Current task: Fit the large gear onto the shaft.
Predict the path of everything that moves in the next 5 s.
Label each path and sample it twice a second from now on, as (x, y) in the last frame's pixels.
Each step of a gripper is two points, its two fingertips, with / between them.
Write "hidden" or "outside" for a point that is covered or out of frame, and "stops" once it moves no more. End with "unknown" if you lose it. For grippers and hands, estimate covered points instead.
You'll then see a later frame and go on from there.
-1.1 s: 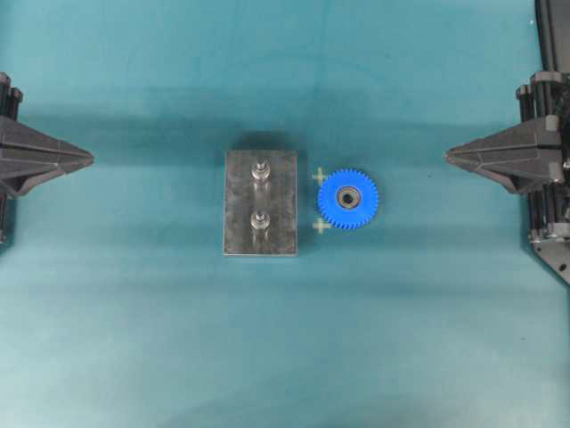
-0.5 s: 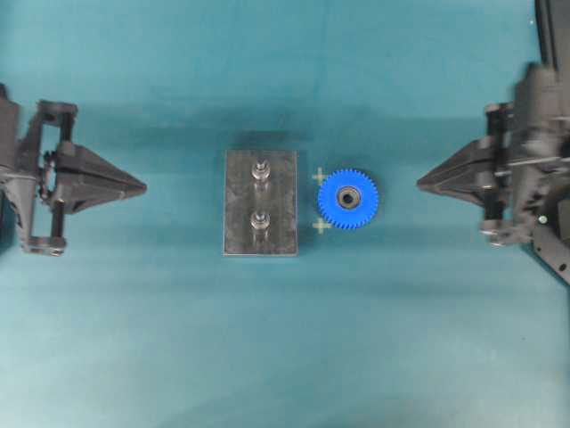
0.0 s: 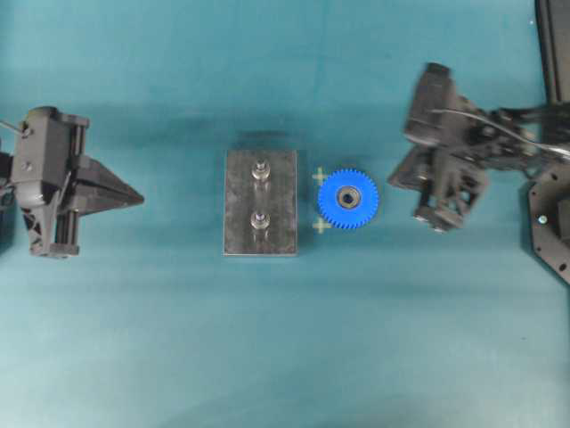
large blue gear: (348, 199) (348, 199) (348, 199) (348, 199) (348, 195) (343, 188) (314, 180) (286, 171) (262, 163) stops
left gripper: (143, 198)/(143, 201) (151, 199)/(151, 202) stops
right gripper: (388, 179)/(388, 183) (360, 188)/(358, 193) (349, 193)/(348, 198) (349, 194)/(347, 201) (349, 191)/(346, 199) (344, 184)/(341, 192) (316, 175)/(313, 183) (288, 167)/(284, 175) (264, 160)/(261, 168) stops

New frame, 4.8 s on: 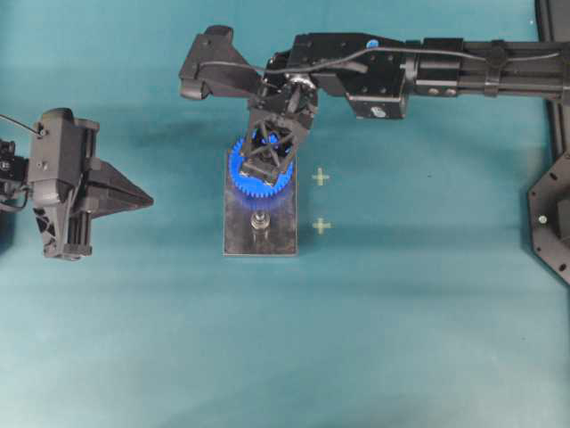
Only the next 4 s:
right gripper: (262, 161)/(258, 169) (262, 160)/(258, 168) (261, 163)/(258, 170) (262, 160)/(258, 169) (261, 161)/(258, 169) (261, 163)/(258, 171) (261, 159)/(258, 167) (294, 161)/(291, 170) (306, 191)/(304, 197)

